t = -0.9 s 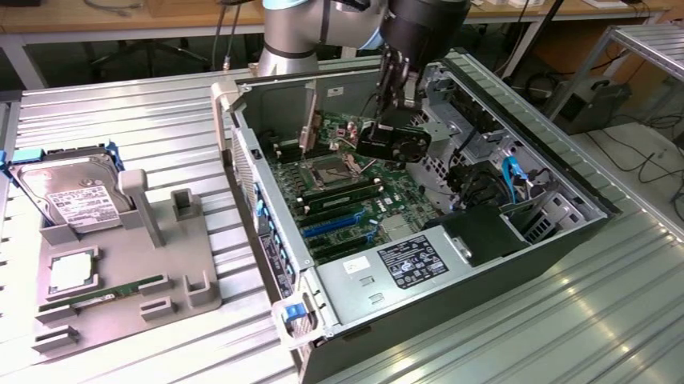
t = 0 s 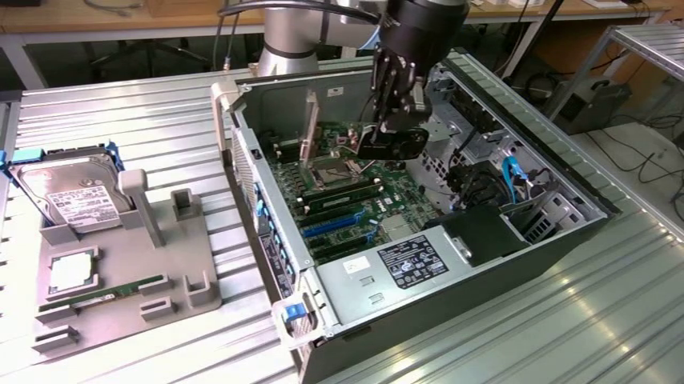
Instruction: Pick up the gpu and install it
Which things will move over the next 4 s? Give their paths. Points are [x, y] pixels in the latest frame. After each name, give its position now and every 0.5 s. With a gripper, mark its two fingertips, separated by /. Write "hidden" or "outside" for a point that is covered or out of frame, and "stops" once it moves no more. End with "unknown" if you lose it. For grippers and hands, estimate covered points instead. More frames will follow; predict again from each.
graphics card with metal bracket: [364, 141] [365, 144] [364, 148] [361, 153] [358, 157] [355, 162] [353, 167] [350, 175] [344, 185]
gripper: [377, 133]/[380, 142] [376, 134]/[381, 143] [376, 136]/[381, 145] [375, 140]/[381, 149] [368, 147]/[374, 156] [363, 153]/[369, 161] [363, 156]/[368, 165] [360, 162]/[366, 170] [355, 170]/[360, 179]

